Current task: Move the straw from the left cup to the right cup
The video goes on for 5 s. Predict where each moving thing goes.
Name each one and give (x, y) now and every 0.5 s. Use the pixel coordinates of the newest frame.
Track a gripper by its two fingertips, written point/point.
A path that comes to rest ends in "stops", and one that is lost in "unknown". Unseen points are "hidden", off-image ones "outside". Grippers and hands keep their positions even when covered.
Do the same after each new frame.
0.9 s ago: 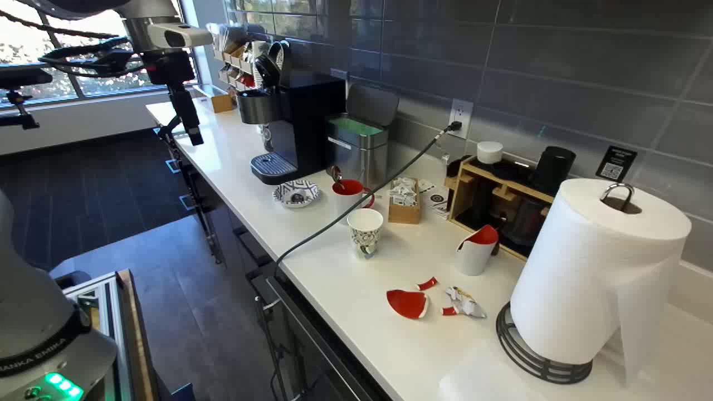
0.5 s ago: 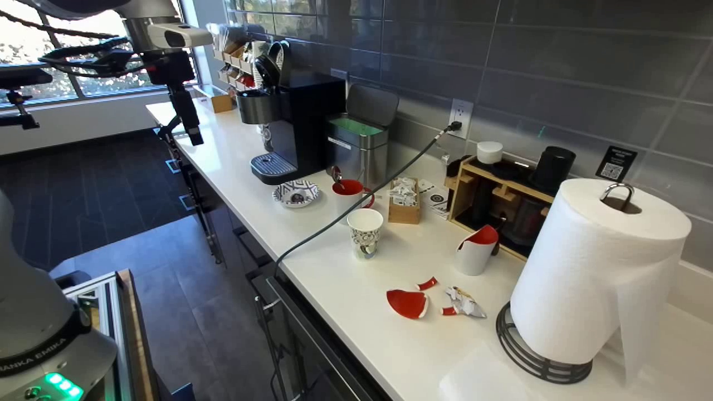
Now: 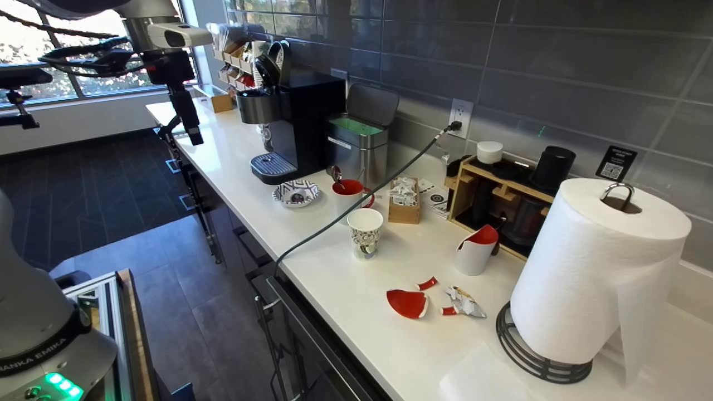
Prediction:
gripper: (200, 145)/(193, 134) (200, 145)/(193, 134) (200, 145)/(193, 134) (253, 149)/(241, 143) (322, 140)/(298, 135) (322, 138)/(298, 133) (320, 147)/(296, 141) (333, 166)/(312, 157) (344, 176)/(324, 167) (358, 170)/(340, 162) (364, 172)/(354, 166)

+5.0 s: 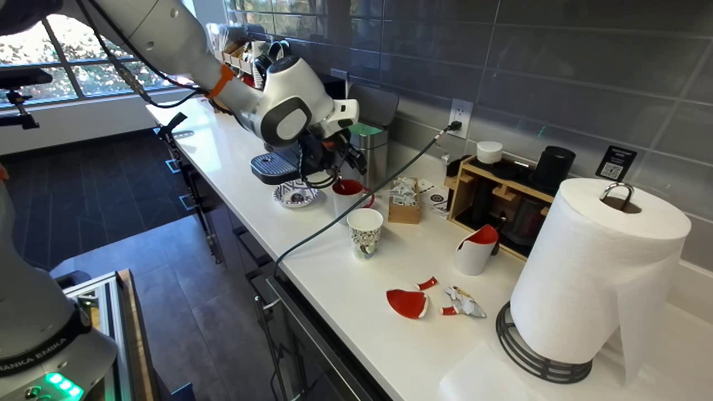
thin translucent straw: (351, 193) (351, 193) (349, 187) (344, 172) (342, 145) (352, 142) (355, 181) (357, 191) (358, 196) stops
gripper: (364, 172)/(354, 166) (361, 175)/(353, 170) (359, 173)/(358, 172) (351, 150)/(351, 149) (344, 119)/(344, 119) (358, 119)/(357, 118) (361, 159)/(361, 158) (364, 170)/(364, 169) (366, 171)/(366, 170) (366, 159)/(366, 159) (370, 169)/(369, 169)

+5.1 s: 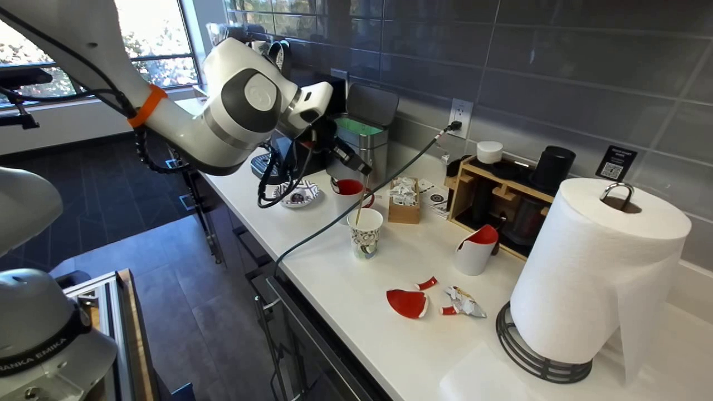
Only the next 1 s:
thin translucent straw: (361, 198) (363, 208) (365, 217)
gripper: (368, 172)/(368, 172) (373, 177)/(365, 169) (363, 176)/(348, 164)

